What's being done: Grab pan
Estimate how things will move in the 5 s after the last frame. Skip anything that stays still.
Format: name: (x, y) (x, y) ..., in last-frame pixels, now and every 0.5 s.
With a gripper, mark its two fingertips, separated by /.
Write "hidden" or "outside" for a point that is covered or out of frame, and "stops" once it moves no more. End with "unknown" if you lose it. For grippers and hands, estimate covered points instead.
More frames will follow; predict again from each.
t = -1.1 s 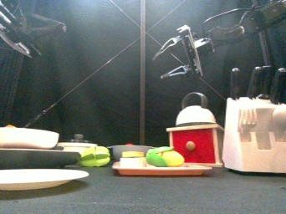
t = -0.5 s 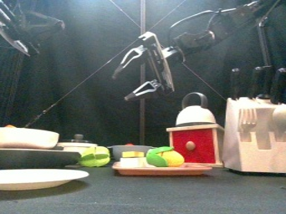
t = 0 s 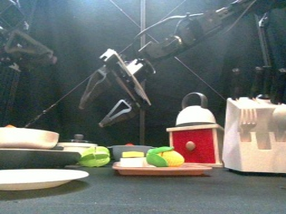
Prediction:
white pan with gray handle: (24, 138) (24, 138) (24, 138) (24, 138) (24, 138) (24, 138) (24, 138) (24, 138) (30, 137) (38, 138) (45, 136)
left gripper: (55, 60)/(32, 69) (41, 89)/(30, 90) (40, 119)/(32, 117) (44, 115)/(37, 114) stops
right gripper: (81, 108)/(100, 126) (68, 125)/(91, 137) (79, 127)/(101, 139) (63, 122)/(85, 136) (61, 125)/(84, 138) (60, 125)/(84, 138) (56, 130)/(80, 143) (52, 135)/(76, 149) (56, 138)/(74, 148) (64, 140)/(71, 145) (71, 137)/(76, 141)

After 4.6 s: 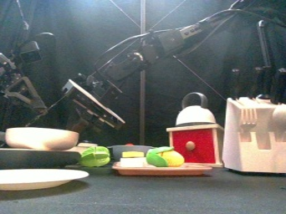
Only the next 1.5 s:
white pan with gray handle: (40, 138) (46, 135) (52, 132) (58, 129)
right gripper: (66, 140)/(71, 144) (72, 136)/(77, 140) (79, 132)/(83, 136) (85, 128)/(90, 132)

